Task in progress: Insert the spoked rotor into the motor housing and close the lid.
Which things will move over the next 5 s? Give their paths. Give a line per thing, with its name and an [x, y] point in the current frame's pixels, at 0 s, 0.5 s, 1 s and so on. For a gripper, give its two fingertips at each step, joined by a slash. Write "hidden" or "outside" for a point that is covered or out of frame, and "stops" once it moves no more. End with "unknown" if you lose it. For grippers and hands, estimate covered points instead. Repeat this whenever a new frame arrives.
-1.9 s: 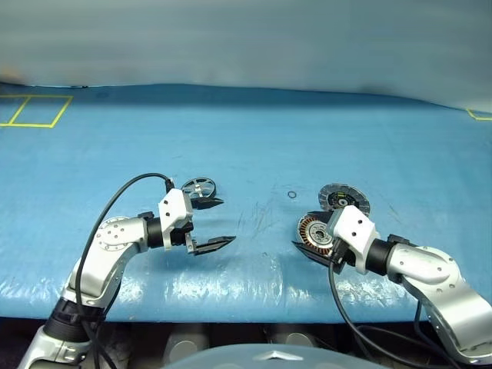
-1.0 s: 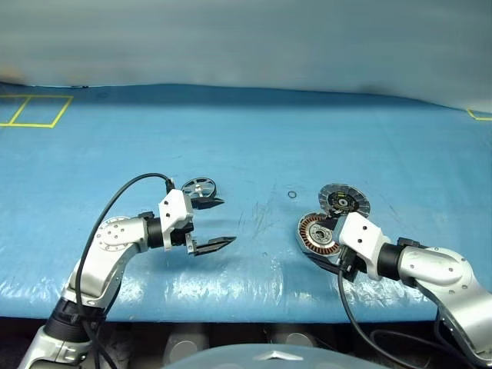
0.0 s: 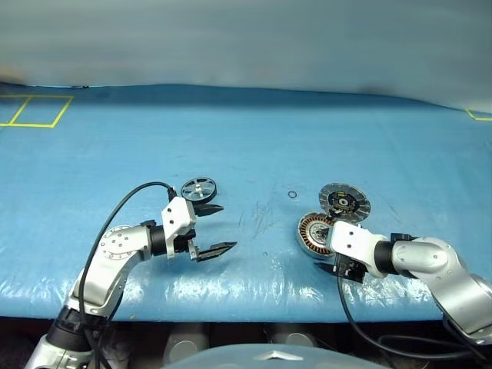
motor housing with copper coils: [319, 234] [313, 233] [277, 221] [257, 216] [250, 215] stops
round motor lid: [344, 202] [336, 203] [294, 190] [266, 182] [249, 180] [246, 179] stops
small black ring: [292, 194] [288, 194] hidden [286, 194] hidden [289, 194] [288, 194] [288, 194] [288, 195] [275, 198] [256, 207]
right gripper: [318, 232]/[314, 263] [311, 230]/[310, 256] [277, 220]/[280, 243] [259, 213]/[262, 236] [245, 204]/[252, 239] [282, 184]/[273, 218] [295, 186]/[278, 205] [295, 194]/[274, 202] [288, 194]/[279, 198] [276, 194]/[271, 201] [257, 201]/[251, 210]

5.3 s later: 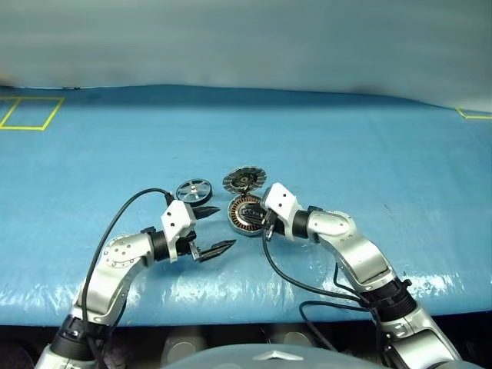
round motor lid: [244, 180] [244, 180] [244, 180] [244, 180] [244, 180] [244, 180] [244, 180] [241, 180] [235, 182] stops
spoked rotor: [194, 192] [194, 192] [194, 192] [194, 192] [194, 192] [194, 192] [194, 192] [193, 193] [188, 195] stops
right gripper: [245, 206]/[240, 215] [248, 207]/[242, 215] [249, 207]/[244, 214] [249, 207]/[243, 214] [249, 205]/[243, 217] [249, 203]/[243, 215] [246, 204]/[243, 208] [244, 207]/[241, 210] [238, 211]/[236, 214] stops

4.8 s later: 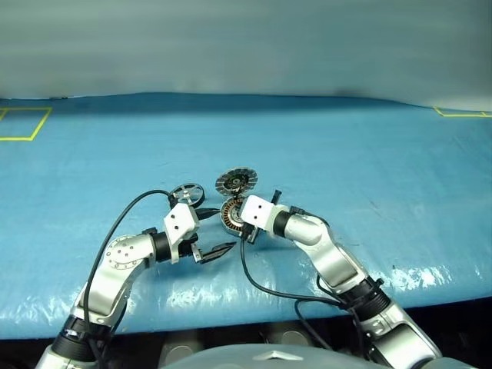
round motor lid: [236, 181] [237, 183] [238, 184] [241, 184] [241, 184] [241, 183] [242, 184] [243, 184] [244, 184] [246, 184] [249, 183]
small black ring: [241, 214] [241, 217] [242, 217] hidden hidden hidden hidden hidden [248, 218] [249, 217] [252, 217]
spoked rotor: [187, 196] [188, 197] [189, 197] [191, 196] [191, 196] [191, 196] [191, 196] [193, 196] [194, 196] [195, 196] [198, 195]
left gripper: [221, 211]/[237, 243] [220, 206]/[235, 238] [220, 206]/[235, 238] [220, 207]/[235, 239] [219, 207]/[235, 239] [219, 208]/[234, 240] [219, 208]/[234, 240] [220, 210]/[236, 241] [218, 206]/[234, 238] [198, 187]/[214, 216] [186, 164]/[198, 195]
right gripper: [238, 211]/[237, 214] [238, 207]/[238, 214] [231, 206]/[229, 209] [234, 212]/[231, 215] [230, 218]/[228, 221] [232, 204]/[230, 208] [234, 211]/[231, 214] [238, 211]/[235, 214] [242, 202]/[240, 205] [253, 216]/[251, 220] [259, 212]/[258, 215]

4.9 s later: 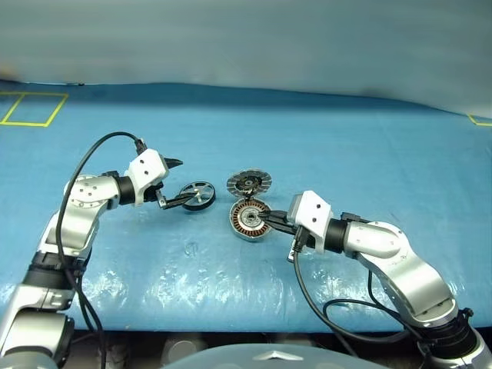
spoked rotor: [198, 195] [199, 194] [198, 198] [202, 201] [208, 207] [205, 211] stops
left gripper: [184, 162]/[198, 193] [197, 173]/[200, 201] [199, 187]/[201, 208] [201, 196]/[202, 212] [203, 202]/[206, 219] [203, 190]/[206, 206] [208, 198]/[208, 214] [209, 203]/[208, 219] [210, 206]/[208, 222] stops

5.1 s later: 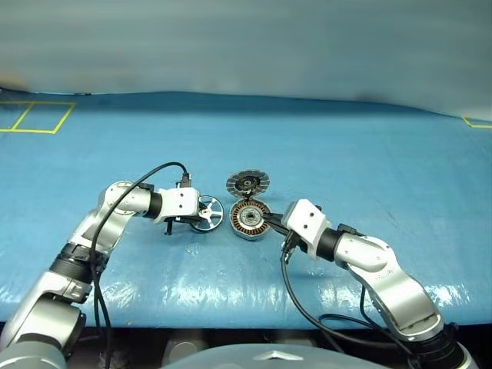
spoked rotor: [204, 214] [204, 216] [216, 207] [220, 214] [219, 214] [218, 214] [216, 214] [217, 214] [217, 214] [218, 214] [222, 214]
left gripper: [208, 207]/[206, 220] [203, 208]/[206, 221] [211, 200]/[217, 211] [237, 204]/[240, 215] [229, 199]/[229, 220] [220, 195]/[218, 225] [219, 194]/[214, 228] [218, 201]/[210, 224] [221, 204]/[212, 227] [220, 204]/[213, 226] [222, 203]/[218, 224]
right gripper: [263, 214]/[261, 217] [265, 206]/[264, 209] [267, 202]/[265, 205] [271, 203]/[268, 206] [271, 205]/[269, 208] [271, 206]/[269, 209] [270, 208]/[268, 211] [271, 210]/[270, 212] stops

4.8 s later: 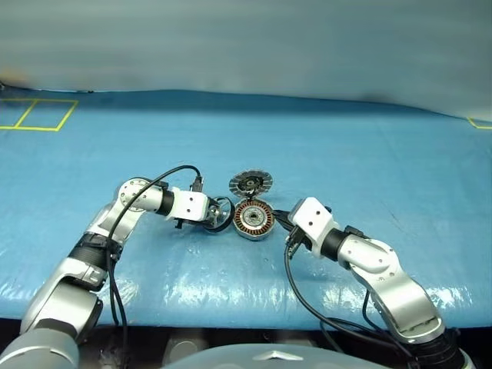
round motor lid: [251, 183] [252, 182] [252, 182] [253, 182] [254, 183] [255, 184] [254, 182] [255, 183] [256, 183] [255, 184] [257, 193]
spoked rotor: [218, 214] [230, 212] [241, 210] [251, 208] [254, 212] stops
left gripper: [218, 204]/[213, 224] [228, 202]/[224, 224] [239, 199]/[237, 223] [251, 198]/[248, 220] [252, 194]/[250, 224] [251, 184]/[252, 218] [235, 193]/[244, 224] [214, 182]/[229, 205] [201, 156]/[221, 172] [236, 154]/[244, 162] [267, 181]/[266, 184]
right gripper: [274, 210]/[272, 213] [275, 211]/[273, 215] [279, 220]/[277, 223] [284, 231]/[283, 234] [283, 227]/[282, 230] [281, 225]/[280, 228] [266, 206]/[264, 209] [256, 207]/[254, 210] [251, 204]/[249, 208] [265, 208]/[263, 211] [281, 215]/[279, 218]

